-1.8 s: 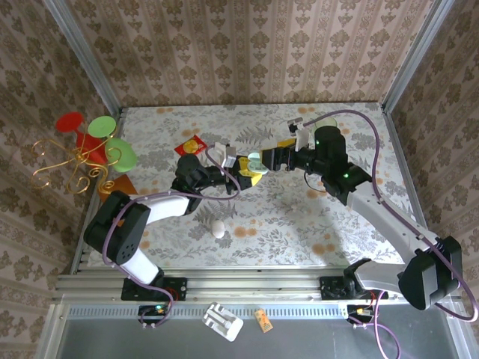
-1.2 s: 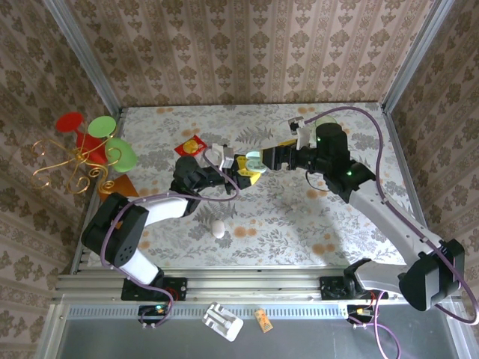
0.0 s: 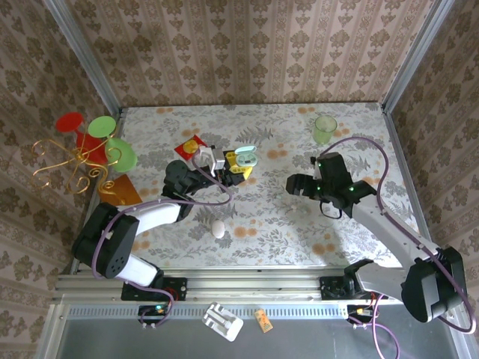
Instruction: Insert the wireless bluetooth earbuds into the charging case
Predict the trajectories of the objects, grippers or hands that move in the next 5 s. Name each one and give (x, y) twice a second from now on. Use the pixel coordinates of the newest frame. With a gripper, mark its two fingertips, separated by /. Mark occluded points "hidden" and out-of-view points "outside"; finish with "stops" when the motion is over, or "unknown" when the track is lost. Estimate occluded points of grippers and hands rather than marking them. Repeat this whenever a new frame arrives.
mint green charging case: (246, 156) (249, 161) (254, 168) (254, 169) (253, 166) (251, 163) stops
robot's left gripper: (248, 157)/(251, 166) (251, 163)/(253, 171) (256, 170)/(256, 179) (257, 173)/(257, 182) (257, 172)/(257, 181) (253, 165)/(254, 173) stops
robot's right gripper: (290, 184)/(310, 188) (284, 185)/(301, 187) (262, 167)/(272, 160) (260, 163)/(266, 159) (259, 163)/(267, 158) (287, 158)/(305, 154) (303, 185)/(319, 191) (304, 204)/(311, 207) (305, 205)/(309, 207) (292, 204)/(298, 206) (288, 201)/(297, 201)

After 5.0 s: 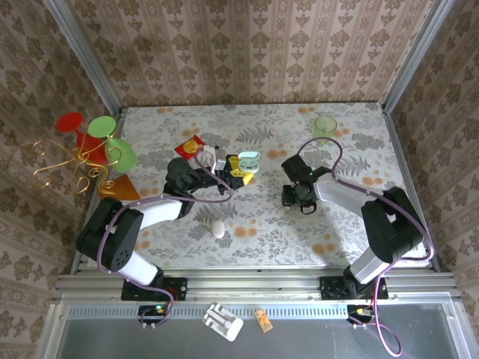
mint green charging case: (249, 162) (243, 161) (239, 158) (239, 157) (238, 157) (238, 157) (238, 157) (239, 159) (243, 165) (244, 168) (245, 170)
robot's left gripper: (251, 164)/(252, 173) (245, 163)/(247, 171) (241, 160)/(243, 168) (241, 159)/(243, 167) (240, 159)/(242, 167) (240, 159)/(242, 167) (240, 158)/(242, 167) (241, 160)/(243, 169) (245, 167)/(247, 176) (247, 171)/(248, 180) (247, 171)/(248, 180)
robot's right gripper: (288, 201)/(297, 201) (294, 205)/(302, 203) (295, 210)/(301, 206) (296, 212)/(301, 209) (297, 213)/(302, 209) (296, 205)/(299, 203) (286, 202)/(291, 203) (281, 194)/(284, 194) (260, 175)/(263, 175) (253, 171)/(255, 170) (252, 172)/(254, 172)

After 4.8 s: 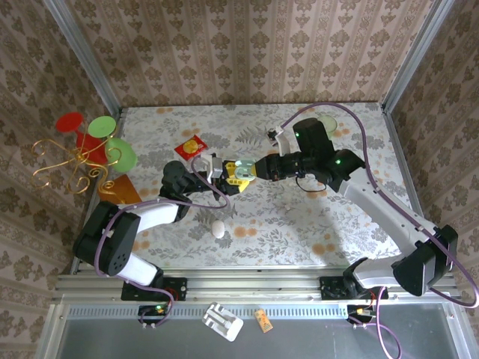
mint green charging case: (245, 170) (245, 170) (245, 171) (241, 168) (241, 168) (241, 167) (241, 167) (233, 162) (229, 159) stops
robot's left gripper: (247, 171)/(248, 180) (247, 171)/(248, 181) (247, 171)/(248, 180) (243, 168)/(245, 177) (243, 168)/(245, 177) (243, 168)/(245, 177) (243, 168)/(245, 177) (237, 165)/(240, 174) (229, 159)/(233, 167) stops
robot's right gripper: (252, 171)/(254, 170) (252, 173)/(256, 173) (252, 172)/(260, 171) (284, 174)/(295, 176) (274, 187)/(286, 189) (269, 188)/(282, 189) (270, 198)/(280, 198) (273, 194)/(284, 193) (274, 196)/(282, 195) (271, 197)/(278, 196) (274, 199)/(279, 198)

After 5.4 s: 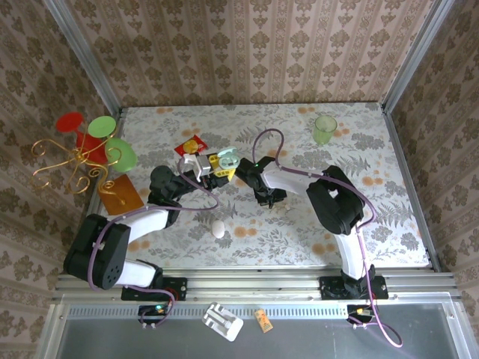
mint green charging case: (228, 159) (233, 159) (238, 160) (241, 161) (241, 162) (241, 162) (241, 162) (239, 162) (238, 162) (237, 160) (236, 157)
robot's left gripper: (230, 159)/(234, 168) (232, 159)/(236, 168) (240, 161)/(244, 170) (241, 161)/(245, 170) (242, 161)/(246, 169) (241, 161)/(246, 169) (241, 161)/(246, 170) (241, 160)/(246, 169) (240, 161)/(244, 169) (238, 159)/(243, 168) (236, 154)/(241, 162)
robot's right gripper: (275, 198)/(278, 197) (276, 175)/(280, 175) (247, 165)/(250, 165) (236, 163)/(239, 162) (234, 163)/(237, 163) (235, 164)/(238, 164) (234, 164)/(242, 163) (243, 160)/(255, 158) (242, 144)/(267, 147) (239, 156)/(264, 159) (240, 153)/(249, 163)

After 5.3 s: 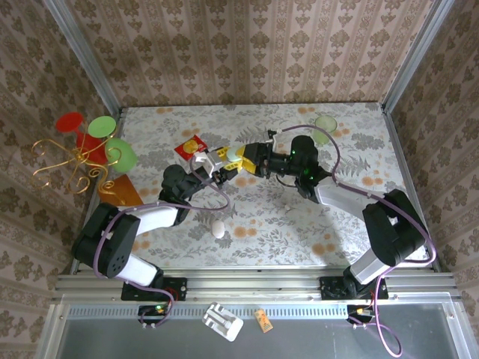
mint green charging case: (236, 155) (235, 154) (242, 156) (263, 158) stops
robot's left gripper: (236, 152)/(241, 160) (235, 150)/(241, 158) (233, 147)/(246, 168) (231, 157)/(247, 182) (228, 169)/(247, 190) (211, 193)/(237, 205) (200, 223)/(225, 224) (205, 230)/(223, 230) (209, 233)/(223, 234) (213, 226)/(229, 226) (214, 226)/(233, 228)
robot's right gripper: (237, 153)/(239, 161) (237, 153)/(238, 157) (244, 155)/(245, 158) (264, 160)/(267, 163) (261, 154)/(267, 158) (268, 150)/(287, 158) (272, 161)/(291, 168) stops

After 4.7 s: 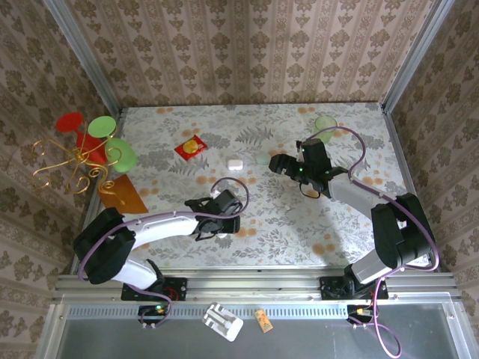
white oval charging case: (221, 230) hidden hidden (230, 218) (248, 200) (253, 198) (255, 192) (260, 168) (264, 157) stops
robot's left gripper: (218, 222)/(234, 223) (217, 229)/(235, 234) (218, 233)/(228, 236) (224, 217)/(232, 221) (241, 199)/(246, 206) (249, 195)/(253, 203) (251, 186)/(259, 203) (254, 159)/(267, 180) (254, 153)/(266, 175) (258, 148)/(267, 167) (262, 149)/(268, 163)
robot's right gripper: (273, 163)/(291, 170) (273, 165)/(291, 173) (273, 165)/(291, 173) (272, 164)/(288, 172) (268, 185)/(277, 194) (254, 193)/(260, 198) (256, 190)/(258, 192) (264, 162)/(265, 165) (270, 154)/(269, 157) stops

